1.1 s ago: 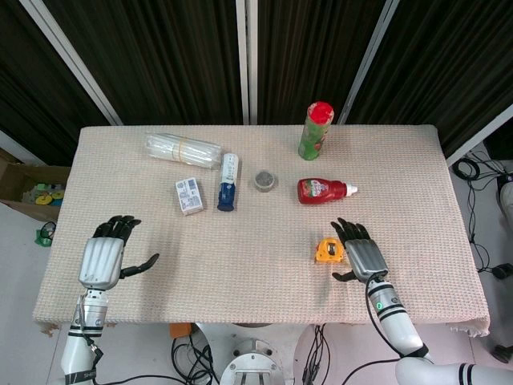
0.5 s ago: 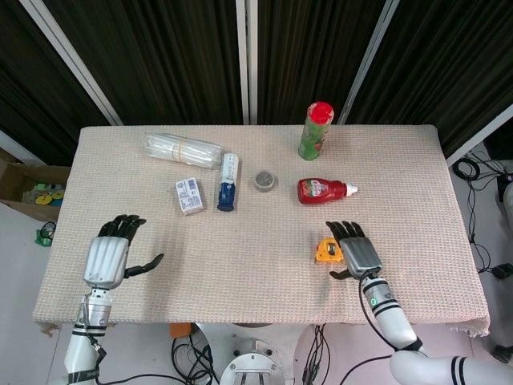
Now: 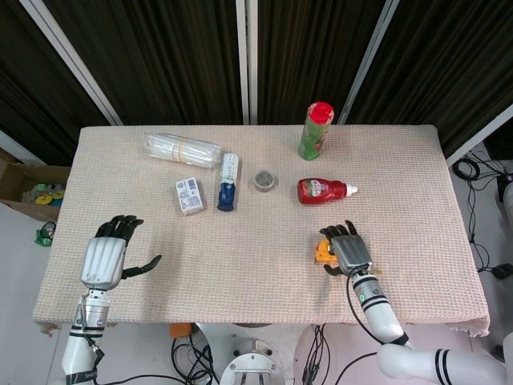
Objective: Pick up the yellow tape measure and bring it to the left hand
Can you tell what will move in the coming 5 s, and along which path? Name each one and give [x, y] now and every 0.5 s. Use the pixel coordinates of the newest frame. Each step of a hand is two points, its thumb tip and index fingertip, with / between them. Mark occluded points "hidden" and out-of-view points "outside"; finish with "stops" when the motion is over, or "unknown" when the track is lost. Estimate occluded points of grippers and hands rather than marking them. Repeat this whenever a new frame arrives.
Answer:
yellow tape measure: [329, 251] [329, 251] [325, 249] [292, 225] [248, 214] [235, 206] [232, 207] [231, 208] [229, 209] [227, 211] [226, 212]
left robot hand: [160, 256]/[143, 221] [161, 256]/[143, 221] [161, 256]/[143, 221] [168, 245]/[151, 206] [188, 217]/[181, 188] [214, 215]/[215, 199] [226, 216]/[226, 198] [227, 214]/[226, 199] [223, 208]/[218, 196] [219, 200]/[214, 193] [213, 195]/[215, 193]
right robot hand: [325, 265]/[320, 231] [326, 263]/[323, 235] [324, 259]/[321, 233] [289, 237]/[291, 209] [244, 226]/[248, 198] [230, 218]/[236, 189] [229, 222]/[232, 190] [228, 222]/[231, 190] [226, 221]/[230, 192] stops

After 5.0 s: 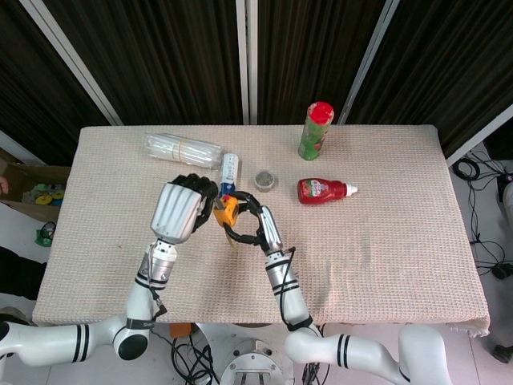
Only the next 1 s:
yellow tape measure: [226, 212] [231, 212] [255, 221]
left robot hand: [214, 196]/[216, 193] [200, 185]/[203, 184] [144, 150]/[149, 151]
right robot hand: [224, 224]/[229, 194] [230, 225]/[235, 195] [254, 233]/[259, 205]

